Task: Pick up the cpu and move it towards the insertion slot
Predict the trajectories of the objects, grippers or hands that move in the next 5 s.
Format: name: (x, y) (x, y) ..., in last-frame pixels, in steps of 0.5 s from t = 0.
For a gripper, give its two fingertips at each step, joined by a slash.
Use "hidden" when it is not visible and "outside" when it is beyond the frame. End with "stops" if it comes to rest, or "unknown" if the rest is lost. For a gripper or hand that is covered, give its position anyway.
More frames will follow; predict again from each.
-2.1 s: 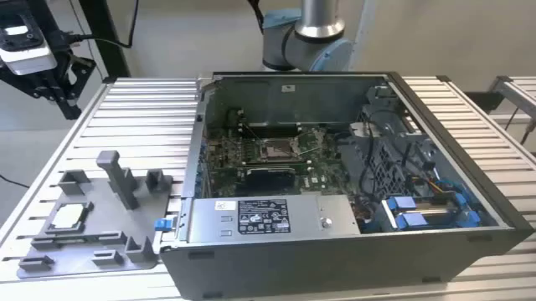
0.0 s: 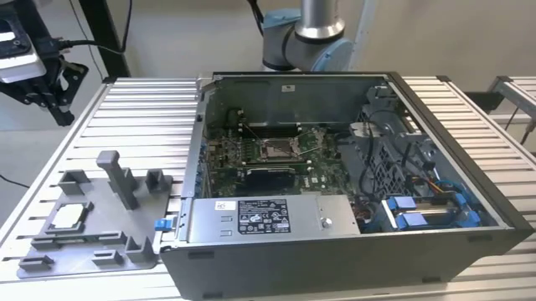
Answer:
black robot gripper: (62, 124)/(70, 122) (56, 129)/(63, 127) (49, 134)/(57, 132) (43, 139)/(50, 137) (38, 140)/(45, 139) (33, 142)/(40, 140) (28, 144)/(36, 142) (25, 145)/(33, 143) (25, 145)/(33, 143) (25, 145)/(33, 144) (21, 145)/(36, 143)

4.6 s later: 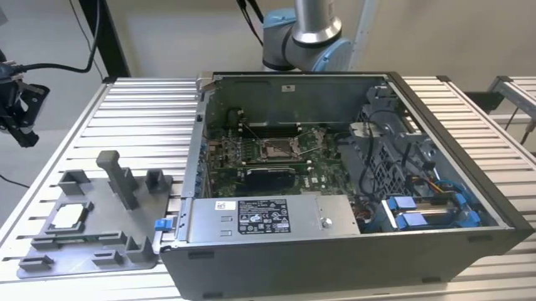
black robot gripper: (25, 145)/(33, 144) (19, 145)/(37, 143) (14, 145)/(42, 143) (8, 145)/(47, 142) (8, 146)/(49, 144) (10, 149)/(50, 146) (14, 153)/(52, 151) (16, 157)/(55, 154) (19, 161)/(57, 158) (21, 166)/(59, 162) (23, 171)/(60, 168)

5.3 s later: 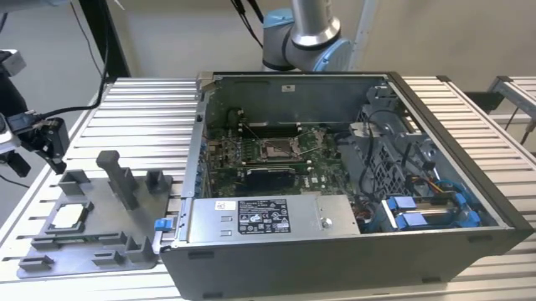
black robot gripper: (23, 175)/(60, 171) (25, 180)/(62, 177) (27, 185)/(64, 181) (30, 189)/(66, 186) (32, 192)/(68, 190) (35, 196)/(70, 194) (37, 199)/(71, 198) (39, 203)/(72, 201) (40, 205)/(73, 204) (41, 208)/(75, 206) (43, 210)/(76, 208)

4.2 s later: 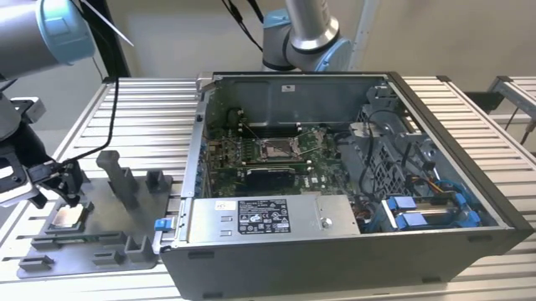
black robot gripper: (40, 207)/(74, 205) (42, 209)/(75, 207) (43, 211)/(77, 209) (45, 214)/(78, 212) (46, 216)/(79, 213) (47, 217)/(80, 214) (48, 219)/(81, 215) stops

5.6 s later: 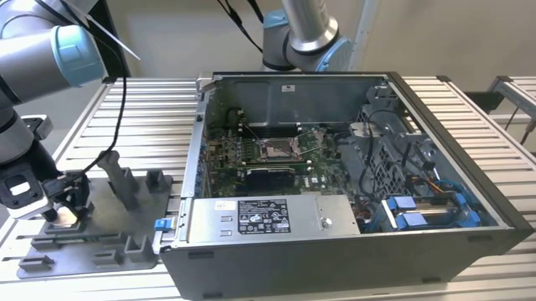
silver square CPU: (68, 216) (60, 210) (53, 203) (45, 196) (37, 186) (28, 177) (20, 168) (12, 159) (3, 148) hidden hidden
black robot gripper: (52, 220)/(81, 217) (45, 213)/(75, 210) (38, 206)/(69, 203) (31, 199)/(63, 196) (24, 189)/(55, 186) (16, 180)/(48, 177) (9, 170)/(41, 167) (1, 161)/(33, 157) (0, 150)/(24, 147) (0, 139)/(16, 136) (0, 132)/(11, 129)

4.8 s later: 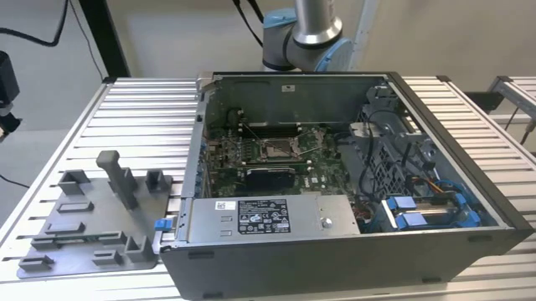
silver square CPU: hidden hidden hidden hidden hidden hidden hidden (1, 98) (8, 97) (21, 97) (36, 96)
black robot gripper: (0, 132)/(11, 129) outside outside outside outside (0, 101)/(4, 98) (0, 100)/(12, 97) (0, 99)/(22, 96) (0, 98)/(32, 95) (7, 97)/(45, 94) (18, 96)/(60, 93)

